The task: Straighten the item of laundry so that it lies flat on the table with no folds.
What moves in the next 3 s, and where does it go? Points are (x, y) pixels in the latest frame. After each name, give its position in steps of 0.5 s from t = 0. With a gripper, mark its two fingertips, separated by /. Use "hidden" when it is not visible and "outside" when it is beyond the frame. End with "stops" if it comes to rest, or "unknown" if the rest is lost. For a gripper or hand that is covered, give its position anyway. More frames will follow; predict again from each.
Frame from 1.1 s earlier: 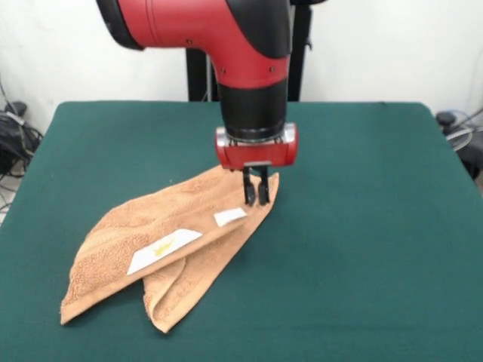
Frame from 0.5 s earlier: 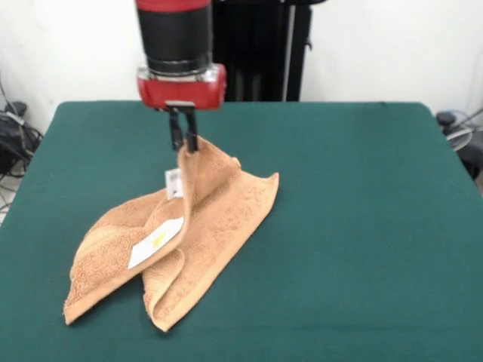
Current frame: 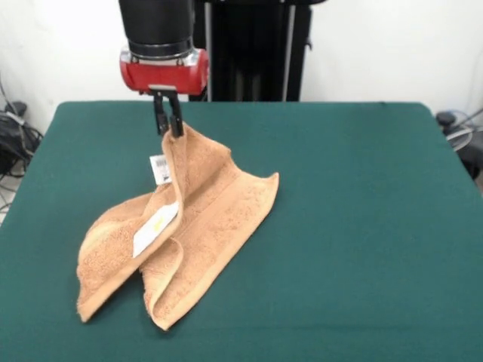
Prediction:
orange towel: (171, 227) (174, 213) (153, 206) (144, 209) (143, 213) stops
robot gripper: (164, 135)/(178, 137) (159, 103)/(172, 103) (133, 86)/(145, 88) (118, 82)/(141, 86) (120, 85)/(152, 89) (133, 80)/(168, 85) (146, 74)/(185, 78)

